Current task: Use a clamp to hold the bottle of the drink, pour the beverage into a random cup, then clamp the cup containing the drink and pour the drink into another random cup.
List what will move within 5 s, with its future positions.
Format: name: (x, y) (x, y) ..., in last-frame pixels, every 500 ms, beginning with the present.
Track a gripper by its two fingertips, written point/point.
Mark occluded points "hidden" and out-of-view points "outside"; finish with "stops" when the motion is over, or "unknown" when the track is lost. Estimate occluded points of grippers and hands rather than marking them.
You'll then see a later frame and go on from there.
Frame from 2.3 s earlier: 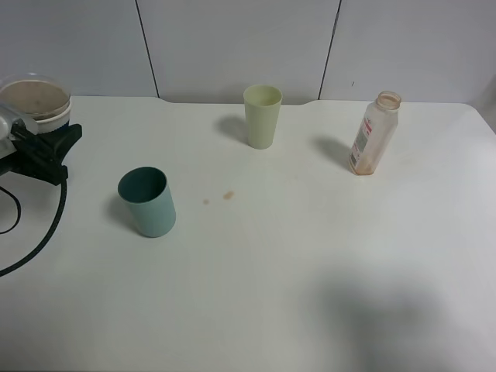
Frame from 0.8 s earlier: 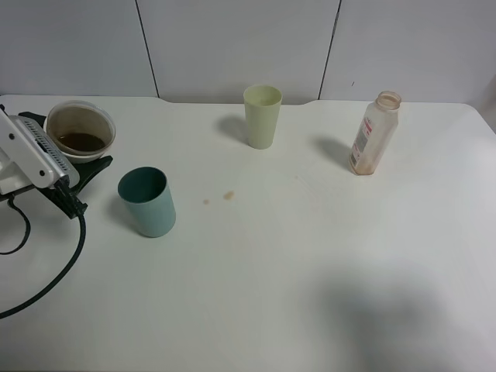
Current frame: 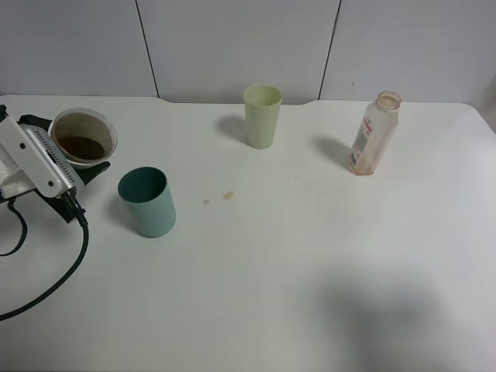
white cup with blue sleeve: (76, 145) (82, 136) (90, 140) (90, 143) (90, 144) (90, 145) (96, 144) (99, 144) (99, 143) (97, 140) (96, 136)
black gripper: (109, 164)/(59, 123) (115, 155)/(65, 113) (122, 161)/(77, 118) (119, 165)/(80, 119) (116, 166)/(83, 119) (114, 168)/(87, 119) (117, 168)/(95, 119) (119, 168)/(100, 118) (116, 168)/(102, 117) (113, 166)/(101, 113) (110, 163)/(100, 107)

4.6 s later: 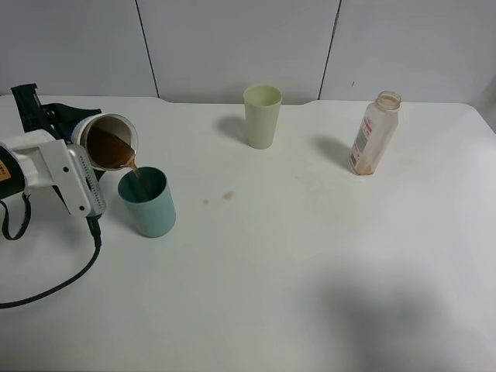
white cup with blue sleeve: (97, 139) (96, 135) (96, 133) (98, 133) (97, 128) (97, 128) (97, 128) (95, 126) (92, 121) (94, 121) (97, 121)
black gripper: (112, 165)/(101, 112) (109, 162)/(99, 106) (108, 161)/(99, 103) (108, 161)/(101, 102) (107, 156)/(100, 95) (107, 156)/(100, 95) (105, 156)/(101, 94) (102, 154)/(99, 90) (98, 149)/(95, 83) (98, 148)/(97, 81) (99, 148)/(101, 80)

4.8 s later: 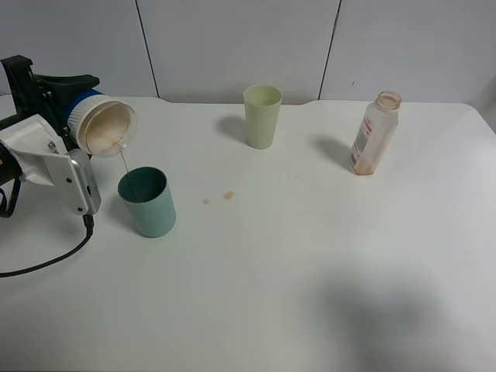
white cup with blue sleeve: (95, 121) (101, 121) (99, 118) (92, 111) (84, 104) (43, 99) (39, 123) (43, 144) (47, 143) (61, 132) (88, 128)
black gripper: (98, 148)/(98, 81) (102, 149)/(104, 80) (108, 142)/(96, 80) (115, 130)/(78, 80) (122, 119)/(59, 81) (84, 116)/(29, 91) (76, 139)/(26, 117) (76, 158)/(29, 137) (79, 156)/(34, 136) (92, 144)/(49, 125) (117, 140)/(76, 121)

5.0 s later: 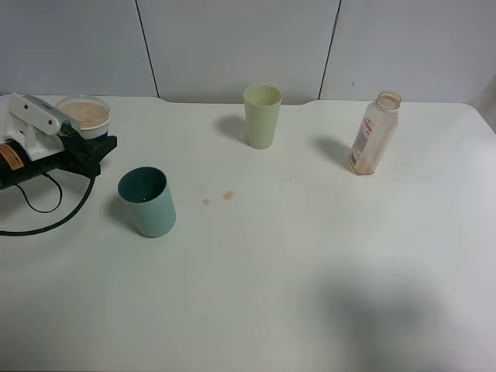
white cup with blue sleeve: (88, 129) (94, 126) (101, 123) (106, 122) (110, 123) (114, 124) (124, 125) (135, 126) (135, 127) (122, 126) (115, 117)
black gripper: (116, 140)/(76, 122) (122, 138)/(83, 119) (128, 135)/(89, 117) (132, 134)/(94, 116) (135, 135)/(98, 116) (138, 135)/(101, 117) (148, 136)/(112, 118) (158, 138)/(123, 119) (157, 138)/(123, 120) (145, 137)/(110, 119) (139, 127)/(103, 110)

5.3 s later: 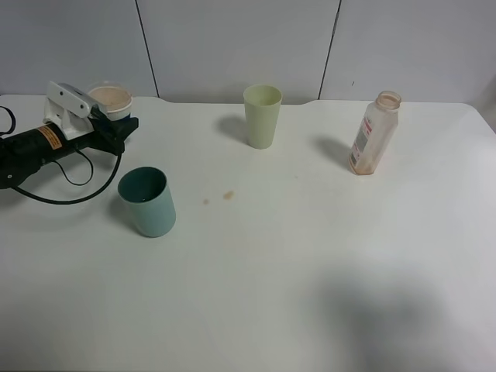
white cup with blue sleeve: (114, 112) (124, 122) (133, 122) (137, 122) (136, 122) (133, 123) (131, 124) (129, 123) stops
black gripper: (138, 122)/(102, 105) (146, 132)/(112, 115) (156, 131)/(121, 114) (160, 130)/(125, 113) (161, 132)/(123, 113) (164, 138)/(119, 114) (165, 129)/(118, 119) (161, 110)/(113, 102) (160, 105)/(112, 98) (155, 91)/(106, 86) outside

